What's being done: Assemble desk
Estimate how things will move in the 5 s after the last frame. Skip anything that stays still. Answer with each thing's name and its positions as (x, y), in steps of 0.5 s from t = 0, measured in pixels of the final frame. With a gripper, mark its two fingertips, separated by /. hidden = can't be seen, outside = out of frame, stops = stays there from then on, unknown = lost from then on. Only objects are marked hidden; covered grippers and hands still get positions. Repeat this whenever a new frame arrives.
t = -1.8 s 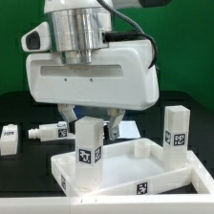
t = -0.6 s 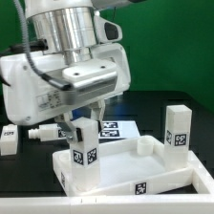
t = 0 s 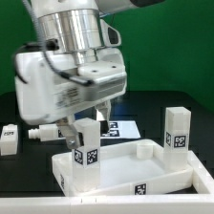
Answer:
white desk top: (122, 170) (122, 170) (122, 170) (118, 168) (115, 168) (123, 170) (124, 171) (124, 171) (124, 171) (125, 171) (130, 175)
white desk leg: (86, 155) (86, 155) (86, 155) (89, 155) (90, 155) (86, 155) (85, 155) (85, 155) (84, 155) (82, 155) (81, 155)
white desk leg: (177, 139) (177, 139) (177, 139) (172, 136) (169, 133) (178, 140) (179, 141) (179, 141) (179, 141) (179, 142) (185, 148)
gripper: (98, 135)/(80, 144) (94, 133)/(90, 146) (79, 134)/(109, 141) (74, 136)/(109, 140) (80, 136)/(90, 140) (86, 135)/(81, 141) (90, 133)/(99, 144) (75, 134)/(107, 142) (60, 137)/(95, 139) (69, 135)/(83, 139) (76, 135)/(79, 140)

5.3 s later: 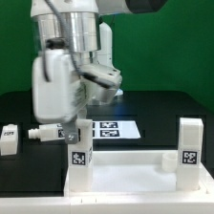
white desk top: (134, 179) (134, 179) (134, 179) (134, 179) (134, 179) (134, 179) (134, 179) (134, 179) (134, 179) (133, 178) (133, 171)
white desk leg: (80, 155) (80, 155) (80, 155) (80, 155) (80, 155) (80, 155) (80, 155) (80, 155) (80, 155) (80, 154) (80, 149)
white desk leg: (190, 155) (189, 155) (189, 155) (189, 155) (189, 155) (189, 155) (189, 155) (189, 155) (189, 155) (188, 154) (188, 149)
gripper: (78, 135)/(74, 141) (80, 135)/(70, 141) (96, 104)/(83, 110) (101, 102)/(90, 109) (120, 106)/(119, 116) (120, 114)/(120, 125) (132, 138)/(131, 154) (133, 150)/(133, 167) (130, 149)/(130, 166) (129, 153)/(129, 163) (129, 157)/(129, 159)

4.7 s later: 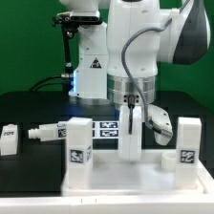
white desk top: (133, 177) (134, 168) (134, 158) (138, 146) (141, 134) (130, 133) (118, 131) (109, 129) (113, 137) (121, 152) (125, 158)
white desk leg: (79, 154) (80, 146) (81, 139) (130, 127) (180, 115) (176, 112) (172, 108) (165, 104) (156, 106) (163, 119) (170, 126)
white desk leg: (188, 153) (189, 145) (191, 137) (193, 114) (195, 91) hidden hidden hidden (71, 96) (78, 106) (86, 113)
gripper: (129, 155)/(129, 161) (129, 152)/(129, 153) (129, 131)/(129, 133) (116, 107)/(118, 108) (108, 115)/(111, 115) (103, 120)/(107, 120) (94, 133)/(96, 132) (98, 132)/(99, 131) (99, 133)/(99, 132) (121, 158)/(121, 157) (119, 162)/(119, 160)

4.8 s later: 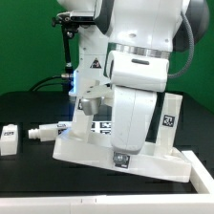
white desk top: (122, 155) (130, 163) (134, 169) (134, 173) (133, 178) stops
white desk leg: (169, 124) (172, 129) (173, 132) (172, 133) (171, 135) stops
white desk leg: (85, 110) (87, 117) (87, 123) (84, 130) (82, 137) stops
gripper: (119, 160)/(119, 159) (128, 172)/(128, 170) (134, 183)/(134, 181) (133, 188)/(132, 183) (110, 164)/(116, 147) (100, 158)/(115, 143) (61, 94)/(80, 87) (55, 95)/(72, 86) (36, 93)/(53, 83) (32, 96)/(46, 86) (34, 105)/(49, 93)

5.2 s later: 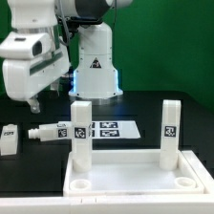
white desk leg: (59, 131) (59, 131) (59, 131) (60, 131) (60, 132) (59, 134) (55, 134) (52, 134) (49, 134) (50, 133) (60, 132)
gripper: (36, 108)/(50, 97) (41, 126)/(55, 113) (30, 126)/(45, 118) (42, 132)/(58, 124) (44, 136)/(60, 127) (49, 134)/(56, 130) (54, 133)/(64, 130) (50, 132)/(62, 130) (45, 130)/(57, 130) (52, 129)/(60, 132) (62, 127)/(71, 130)

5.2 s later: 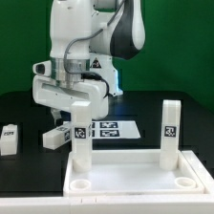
white desk leg: (61, 135) (61, 135) (61, 135) (61, 135) (61, 135) (61, 135) (61, 135) (61, 136) (51, 125) (38, 107) (26, 94)
gripper: (62, 127)/(71, 130) (50, 120)/(71, 124) (46, 118)/(68, 120) (50, 118)/(71, 120) (41, 124)/(63, 127) (35, 131)/(56, 137) (41, 134)/(62, 141) (47, 136)/(56, 139) (29, 118)/(39, 119) (23, 109)/(34, 109) (14, 75)/(28, 73)

